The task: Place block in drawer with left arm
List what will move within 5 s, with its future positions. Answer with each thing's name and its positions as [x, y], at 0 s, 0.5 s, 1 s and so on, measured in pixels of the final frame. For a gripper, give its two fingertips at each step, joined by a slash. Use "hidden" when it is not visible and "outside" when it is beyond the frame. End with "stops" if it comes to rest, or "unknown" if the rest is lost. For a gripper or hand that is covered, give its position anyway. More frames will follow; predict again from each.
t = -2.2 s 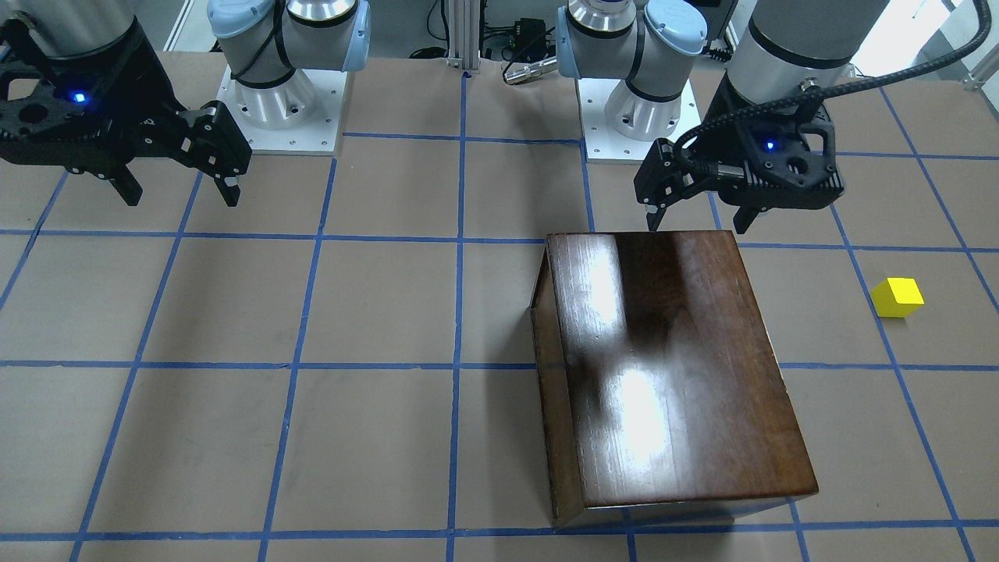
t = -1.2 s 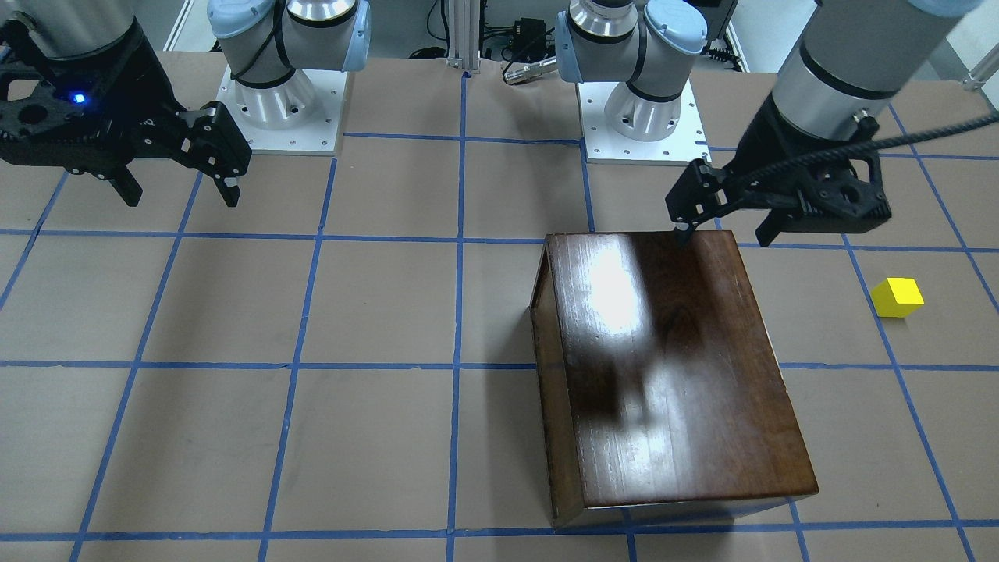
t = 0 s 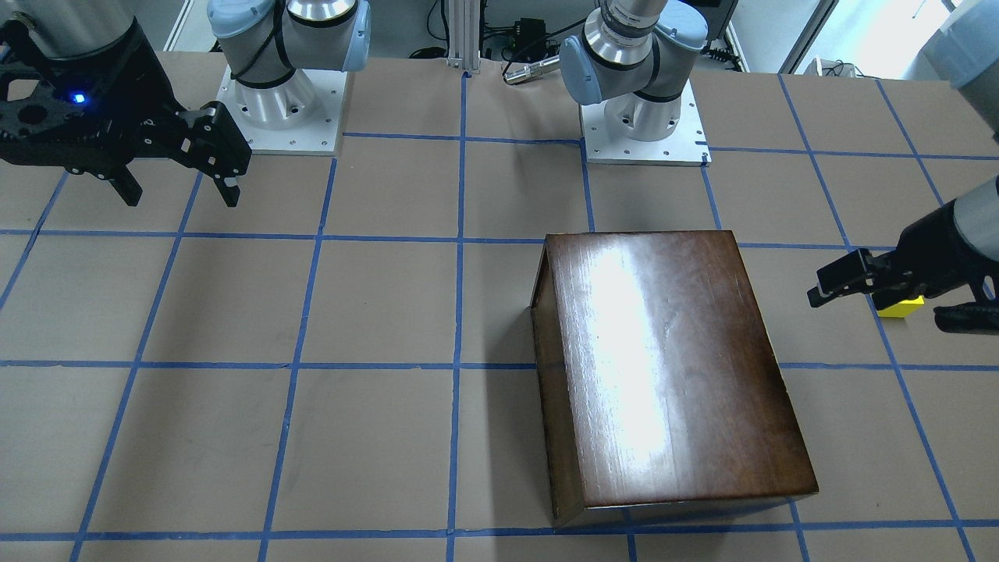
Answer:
wooden drawer: hidden hidden hidden hidden hidden hidden hidden [729, 365] [736, 365] [745, 365] [755, 365]
robot's left gripper: [869, 303]/[809, 301] [847, 338]/[793, 332] [829, 351]/[781, 346] [814, 358]/[769, 353] [807, 362]/[764, 357] [804, 363]/[761, 359] [801, 364]/[759, 360] [801, 366]/[758, 362] [810, 368]/[766, 364] [822, 367]/[777, 363] [840, 363]/[796, 361]

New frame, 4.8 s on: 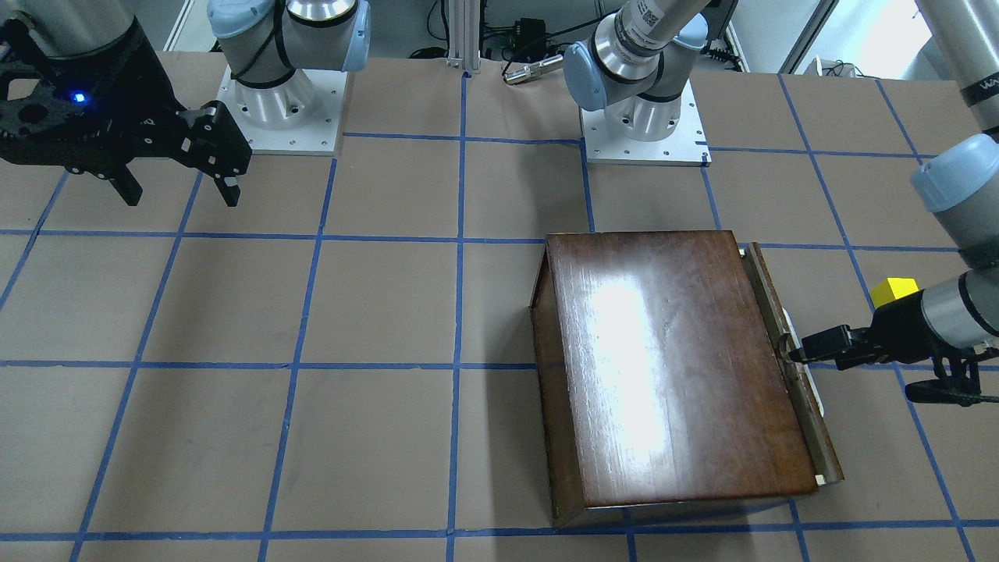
wooden drawer: [749, 365] [761, 365] [774, 365] [782, 365] [789, 365] stops
robot's left gripper: [831, 364]/[787, 362] [847, 361]/[804, 360] [860, 357]/[819, 357] [869, 354]/[828, 354] [880, 351]/[839, 351] [887, 349]/[847, 348] [944, 324]/[898, 320] [977, 287]/[926, 268] [968, 280]/[918, 249] [950, 295]/[906, 257] [935, 304]/[900, 262]

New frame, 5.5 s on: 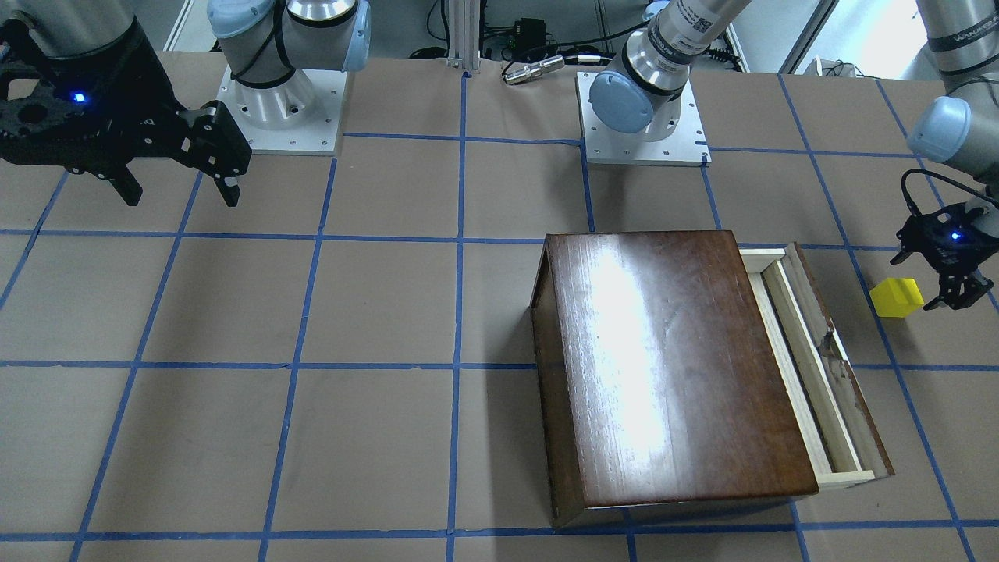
yellow block: [898, 297] [897, 297] [896, 297] [896, 296] [892, 295] [892, 295] [895, 295] [913, 290] [947, 279] [923, 283] [864, 298]
robot's left gripper: [920, 309]/[892, 267] [910, 313]/[886, 270] [907, 315]/[884, 272] [903, 318]/[881, 276] [899, 320]/[880, 281] [894, 315]/[881, 290] [895, 315]/[882, 290] [916, 312]/[902, 287] [960, 302]/[943, 274] [933, 305]/[915, 272] [842, 324]/[827, 288]

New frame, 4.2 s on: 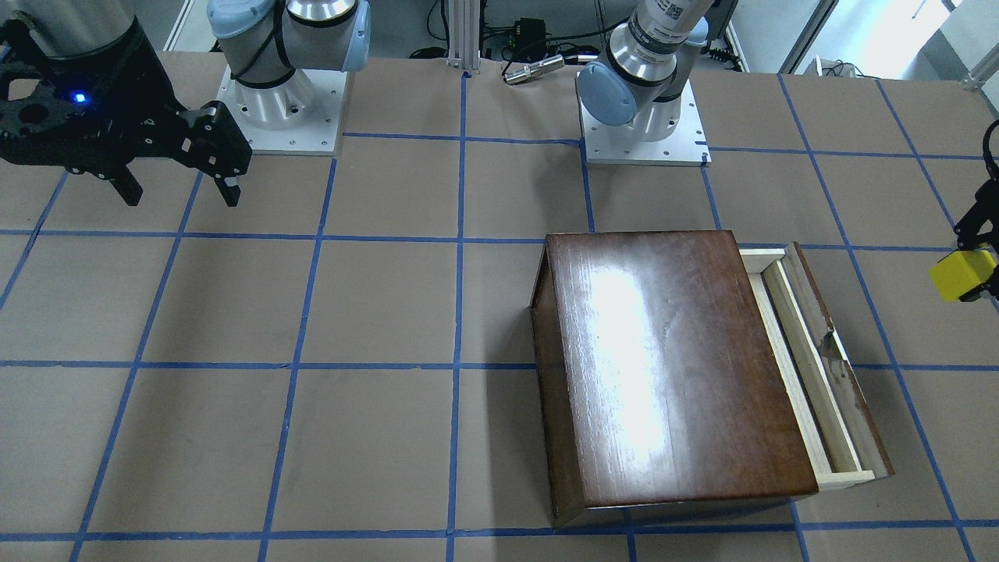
yellow block: [960, 275] [901, 289] [841, 303] [814, 315] [802, 326] [793, 334] [790, 336] [787, 338] [786, 342] stops
robot's left gripper: [961, 300]/[943, 269] [896, 313]/[880, 278] [828, 330]/[814, 293] [808, 348]/[797, 312] [795, 358]/[785, 322] [786, 360]/[777, 324] [783, 365]/[773, 329] [781, 364]/[770, 328] [783, 369]/[768, 319] [802, 354]/[780, 297] [825, 304]/[785, 249]

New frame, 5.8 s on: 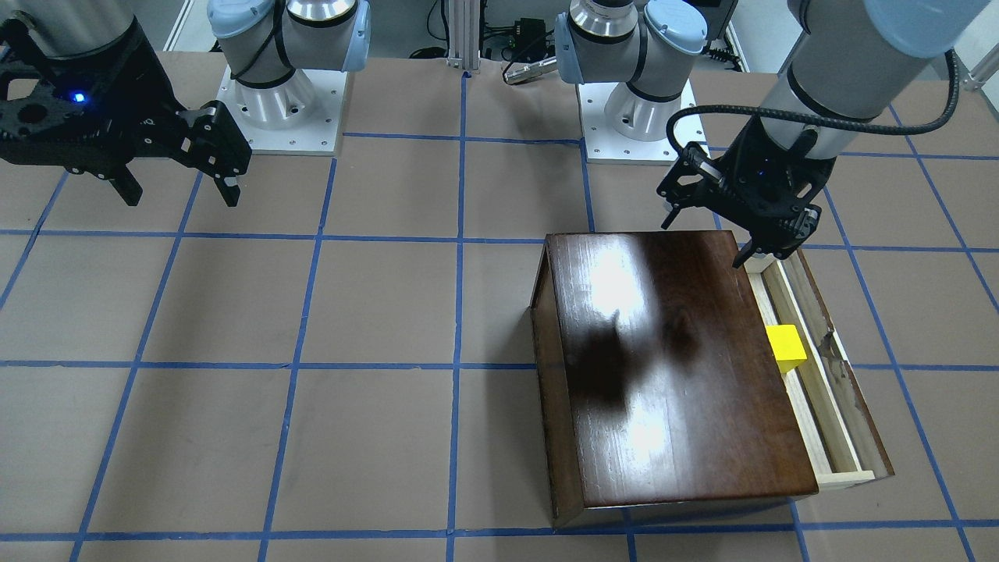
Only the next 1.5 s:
robot's left gripper: [730, 263]/[669, 227] [718, 244]/[647, 228] [732, 237]/[656, 232] [737, 236]/[661, 232]

